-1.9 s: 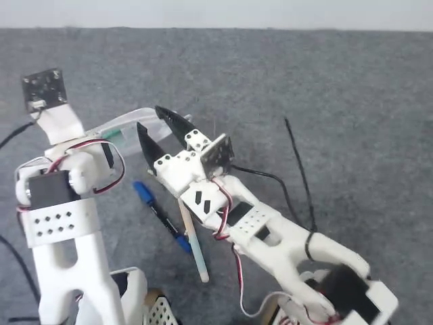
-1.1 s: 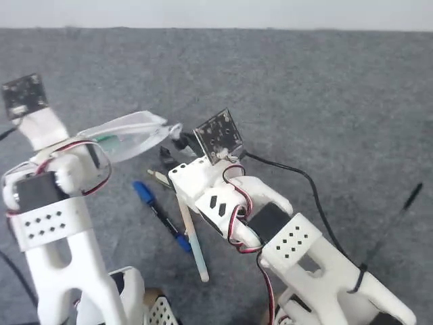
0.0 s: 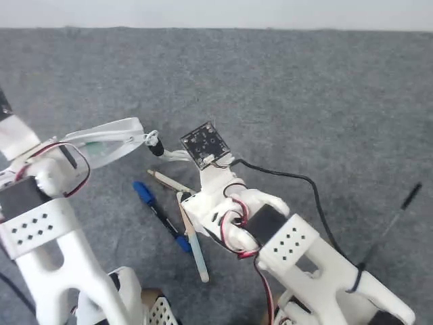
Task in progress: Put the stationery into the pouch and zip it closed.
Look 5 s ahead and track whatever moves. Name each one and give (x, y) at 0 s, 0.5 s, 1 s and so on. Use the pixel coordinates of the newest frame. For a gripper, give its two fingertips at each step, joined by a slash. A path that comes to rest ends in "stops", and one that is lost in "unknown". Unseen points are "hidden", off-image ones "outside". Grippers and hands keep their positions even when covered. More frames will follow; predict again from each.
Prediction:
pastel pink and blue pen: (193, 237) (193, 237) (193, 237) (200, 242) (206, 245) (205, 240) (204, 234) (187, 209) (165, 165) (145, 130) (125, 125)
right gripper: (183, 197)/(204, 182) (181, 213)/(200, 200) (178, 221)/(195, 212) (184, 221)/(196, 215) (189, 219)/(196, 216) (188, 212)/(197, 207) (188, 205)/(197, 198) (172, 181)/(184, 173) (152, 144)/(166, 135) (136, 116)/(155, 106) (116, 114)/(134, 104)

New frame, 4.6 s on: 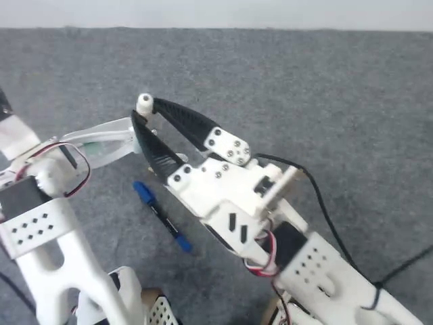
translucent zipper pouch: (100, 144) (104, 143) (107, 142) (106, 141) (99, 143) (93, 144) (75, 143) (51, 142) (51, 142) (52, 142) (67, 137)
pastel pink and blue pen: (141, 123) (121, 125) (105, 128) (106, 136) (102, 142) (98, 145) (80, 145) (58, 144) (58, 144) (60, 144) (74, 136)
left gripper: (60, 152)/(64, 149) (64, 150)/(68, 147) (67, 149)/(72, 146) (66, 149)/(70, 147) (59, 151)/(64, 148) (54, 152)/(59, 149) (38, 155)/(42, 152) (17, 158)/(21, 155) (17, 158)/(21, 155) (19, 157)/(23, 154) (32, 151)/(37, 148)
right gripper: (133, 110)/(153, 101) (112, 115)/(129, 105) (93, 123)/(108, 112) (99, 138)/(109, 124) (106, 152)/(120, 129) (122, 169)/(140, 144) (145, 185)/(166, 166) (158, 190)/(177, 175) (166, 191)/(181, 177) (171, 187)/(177, 181) (182, 166)/(189, 160)

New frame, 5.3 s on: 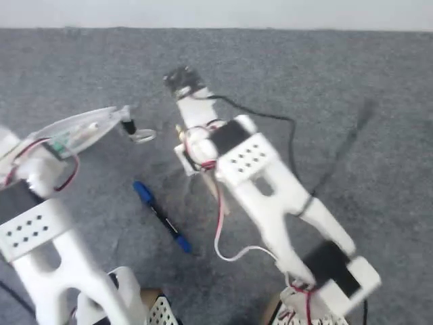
translucent zipper pouch: (76, 133) (153, 133) (146, 127) stops
pastel pink and blue pen: (83, 132) (161, 139) (156, 131) (156, 131) (156, 131) hidden hidden hidden hidden hidden hidden
beige click pen: (203, 170) (233, 125) (201, 119) (181, 106) (162, 97) (157, 96) (157, 91) (152, 107) (151, 122) (155, 125) (153, 125)
left gripper: (41, 147)/(45, 144) (107, 133)/(112, 133) (104, 120)/(109, 118) stops
right gripper: (189, 153)/(196, 148) (223, 106)/(235, 104) (195, 107)/(208, 104) (174, 96)/(190, 93) (155, 88)/(171, 83) (150, 88)/(164, 82) (150, 87)/(163, 81) (146, 107)/(157, 96) (147, 124)/(163, 104) (149, 131)/(171, 105) (144, 130)/(160, 113)

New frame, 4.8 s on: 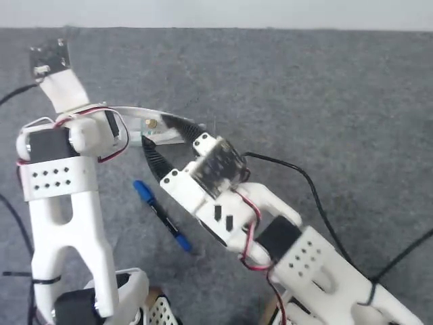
translucent zipper pouch: (145, 126) (146, 125) (141, 124) (113, 121) (86, 117) (64, 114) (64, 114) (64, 114) (64, 114) (82, 116) (127, 120)
beige click pen: (153, 125) hidden hidden hidden hidden hidden hidden hidden hidden hidden (118, 123)
blue and black marker: (162, 216) (162, 216) (162, 216) (162, 216) (162, 216) (162, 216) (162, 216) (162, 216) (167, 217) (183, 204) (193, 174)
left gripper: (101, 121)/(106, 119) (101, 121)/(107, 119) (97, 121)/(102, 120) (73, 125)/(78, 123) (49, 128)/(53, 126) (30, 131)/(34, 128) (30, 131)/(34, 128) (30, 131)/(34, 128) (30, 131)/(34, 128) (46, 128)/(50, 125) (89, 126)/(94, 124)
right gripper: (142, 135)/(161, 114) (147, 122)/(159, 110) (150, 116)/(157, 112) (146, 145)/(156, 137) (141, 173)/(156, 162) (139, 197)/(156, 183) (143, 201)/(156, 190) (148, 205)/(157, 198) (155, 207)/(163, 202) (170, 191)/(178, 186) (181, 161)/(192, 155)

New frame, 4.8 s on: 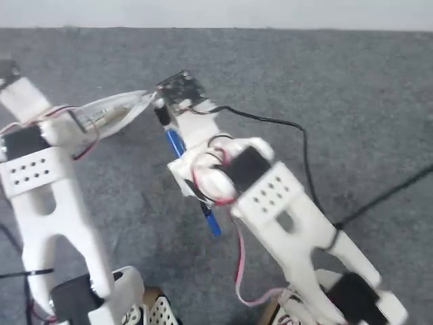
translucent zipper pouch: (108, 118) (156, 124) (157, 125) (158, 125) (159, 125) (157, 125) (156, 125) stops
beige click pen: (103, 122) (141, 125) (142, 125) (144, 124) (145, 124) (140, 125) (137, 126) (137, 125) (134, 126) stops
blue and black marker: (194, 182) (193, 162) (190, 137) (187, 112) (174, 108) (149, 126) (139, 133) (138, 132) (134, 133) stops
left gripper: (70, 124)/(75, 121) (118, 128)/(123, 127) (120, 128)/(125, 128) (122, 128)/(127, 128) (123, 129)/(129, 128) (120, 128)/(125, 128) (118, 128)/(124, 127) (118, 128)/(123, 127) (114, 128)/(119, 127) stops
right gripper: (181, 169)/(191, 164) (181, 149)/(194, 143) (180, 127)/(194, 122) (179, 105)/(194, 101) (168, 104)/(180, 97) (158, 132)/(175, 111) (181, 134)/(203, 111) (195, 122)/(218, 106) (202, 129)/(220, 119) (199, 134)/(210, 127) (202, 133)/(208, 129)

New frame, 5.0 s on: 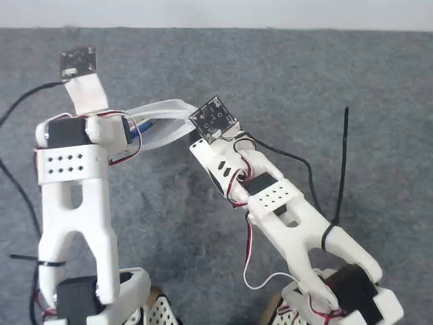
translucent zipper pouch: (153, 126) (154, 129) (155, 131) (192, 144) (238, 158) (265, 173) (286, 188) (308, 203) (308, 203) (304, 200) (296, 192)
beige click pen: (134, 126) hidden hidden hidden (237, 175) hidden hidden hidden hidden hidden hidden
blue and black marker: (134, 133) (133, 133) (131, 134) (174, 154) (227, 178) hidden hidden hidden hidden hidden hidden
left gripper: (114, 128)/(119, 127) (115, 128)/(122, 128) (117, 129)/(125, 129) (161, 133)/(182, 143) (217, 139)/(253, 160) (231, 159)/(264, 190) (236, 183)/(260, 224) (240, 207)/(256, 258) (261, 196)/(272, 249) (273, 191)/(279, 237) (270, 193)/(274, 220)
right gripper: (202, 133)/(208, 129) (201, 148)/(207, 143) (200, 163)/(207, 158) (212, 198)/(224, 189) (228, 239)/(245, 224) (244, 242)/(264, 228) (260, 236)/(282, 224) (275, 230)/(300, 221) (277, 232)/(300, 221) (286, 223)/(308, 213) (307, 197)/(328, 193)

